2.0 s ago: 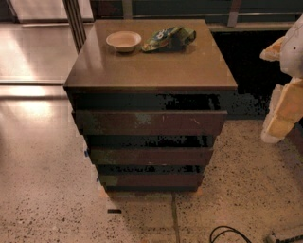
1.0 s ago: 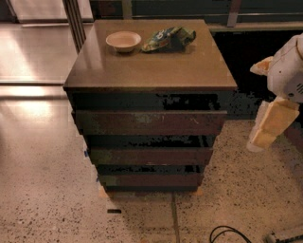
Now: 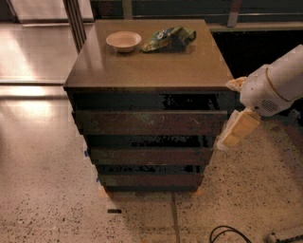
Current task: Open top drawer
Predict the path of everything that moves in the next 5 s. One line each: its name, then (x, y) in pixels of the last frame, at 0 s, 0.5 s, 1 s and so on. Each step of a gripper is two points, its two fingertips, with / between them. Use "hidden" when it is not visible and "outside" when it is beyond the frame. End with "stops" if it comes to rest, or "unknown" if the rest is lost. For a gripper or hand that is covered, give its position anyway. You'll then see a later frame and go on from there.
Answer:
white gripper with yellow fingers: (226, 84)/(221, 147) (224, 87)/(218, 149) (218, 94)/(211, 153) (204, 98)/(197, 155) (190, 105)/(184, 160) (185, 110)/(180, 163) (179, 114)/(174, 165) (178, 113)/(173, 165) (174, 111)/(169, 162) (174, 107)/(168, 157) (173, 106)/(167, 156)

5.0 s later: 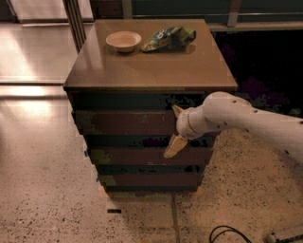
white gripper with yellow fingers: (173, 106)/(167, 156) (174, 106)/(168, 154) (176, 105)/(169, 152) (176, 107)/(174, 153) (176, 109)/(177, 155) (172, 106)/(173, 150) (166, 106)/(166, 147) (169, 108)/(168, 150) (170, 109)/(170, 150) (169, 110)/(170, 151) (169, 111)/(170, 152)

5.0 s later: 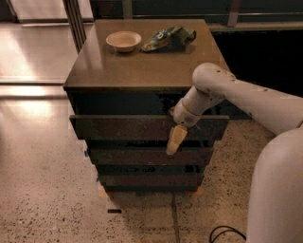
dark gray top drawer: (150, 115) (150, 122) (150, 122) (149, 126) (149, 134) (149, 135) (149, 140) (149, 140) (149, 140) (148, 145) (148, 151)
white gripper with yellow fingers: (169, 111)/(170, 152) (169, 116)/(171, 158) (169, 118)/(171, 161) (167, 122)/(171, 166) (165, 129)/(169, 177) (167, 134)/(171, 184) (168, 142)/(173, 198) (168, 143)/(171, 198) (169, 144)/(172, 199) (170, 150)/(173, 205) (172, 159)/(175, 216)

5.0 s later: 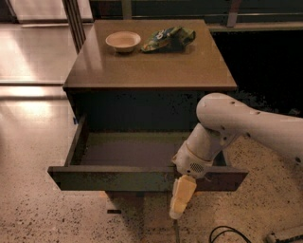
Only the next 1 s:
white gripper with yellow fingers: (172, 159)/(175, 216) (172, 161)/(175, 219) (173, 166)/(176, 225)

